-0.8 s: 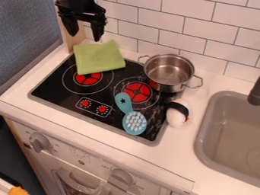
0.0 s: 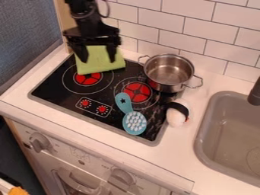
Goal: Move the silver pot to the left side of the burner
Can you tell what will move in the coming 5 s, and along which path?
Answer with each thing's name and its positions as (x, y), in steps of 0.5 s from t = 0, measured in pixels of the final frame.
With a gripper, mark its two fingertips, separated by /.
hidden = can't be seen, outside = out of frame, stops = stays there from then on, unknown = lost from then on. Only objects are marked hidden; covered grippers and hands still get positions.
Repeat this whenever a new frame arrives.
silver pot: (169, 73) (169, 73) (169, 73) (169, 73) (172, 74) (175, 76) (173, 72) (148, 67) (119, 71) (92, 77) (74, 80)
black robot gripper: (84, 62)/(112, 62) (120, 63)/(151, 63) (131, 76)/(160, 75) (139, 84)/(157, 82) (145, 84)/(156, 81) (148, 83)/(156, 80) (145, 77)/(153, 73) (119, 71)/(126, 67) (89, 76)/(97, 73) (63, 83)/(71, 80) (44, 91)/(56, 88)

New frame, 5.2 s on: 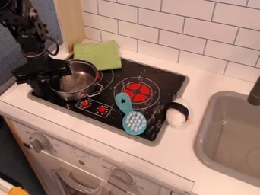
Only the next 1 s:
black robot gripper: (41, 95)/(56, 90) (36, 90)/(62, 86) (35, 65)/(65, 63)

